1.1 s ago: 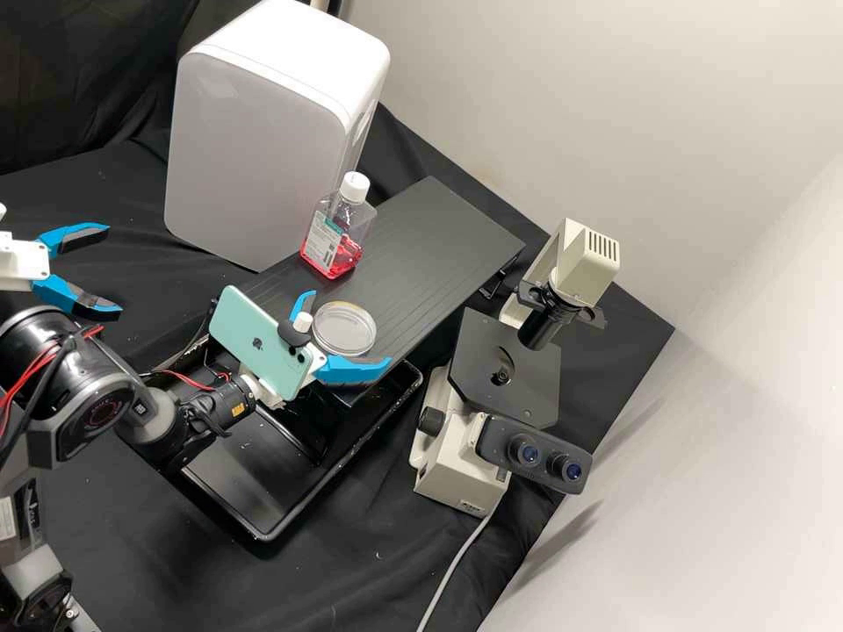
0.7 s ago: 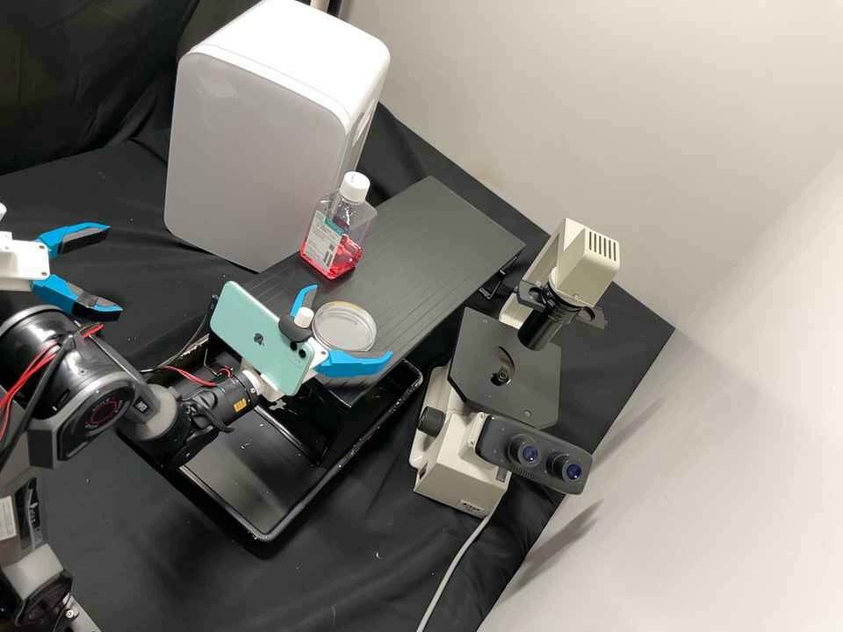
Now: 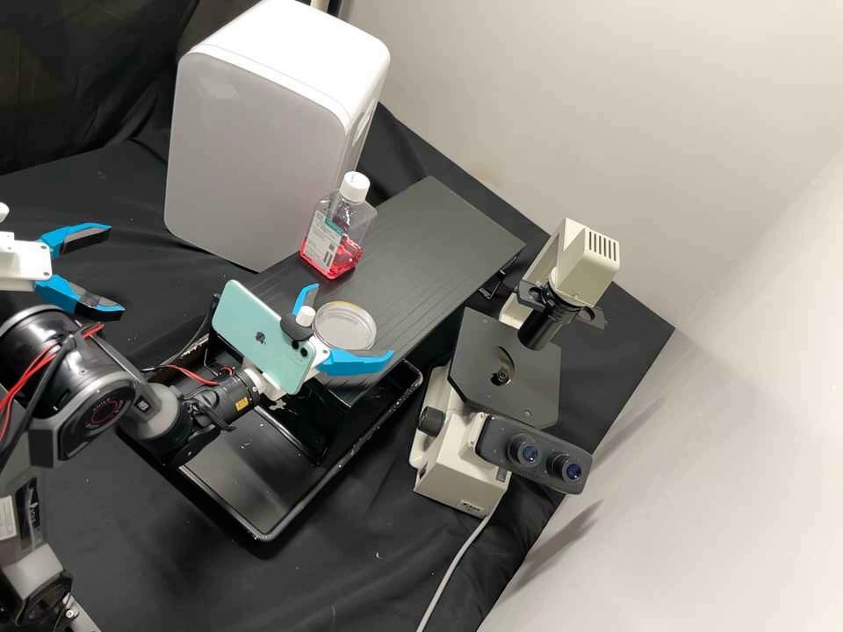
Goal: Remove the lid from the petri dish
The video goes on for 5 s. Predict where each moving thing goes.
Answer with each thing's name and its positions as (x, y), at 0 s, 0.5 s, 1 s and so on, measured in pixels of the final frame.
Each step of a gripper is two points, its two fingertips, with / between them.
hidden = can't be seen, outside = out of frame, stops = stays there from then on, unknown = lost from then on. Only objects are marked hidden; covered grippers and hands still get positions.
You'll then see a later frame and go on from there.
clear petri dish lid: (345, 327) (345, 327) (346, 327) (350, 329) (351, 330) (354, 325) (355, 324) (332, 303) (313, 288) stops
robot's left gripper: (110, 309)/(99, 231) (110, 311)/(99, 233) (109, 312)/(99, 234) (109, 312)/(99, 234) (109, 312)/(99, 234) (109, 312)/(99, 234) (109, 312)/(99, 234) (109, 312)/(99, 234) (109, 312)/(99, 234) (111, 309)/(98, 229) (112, 286)/(102, 209)
robot's right gripper: (387, 355)/(315, 290) (380, 346)/(328, 299) (380, 346)/(328, 299) (383, 348)/(331, 301) (384, 343)/(332, 294) (349, 303)/(289, 260) (343, 301)/(283, 260) (342, 304)/(283, 263) (350, 316)/(268, 260) (348, 317)/(266, 260) (356, 335)/(275, 270)

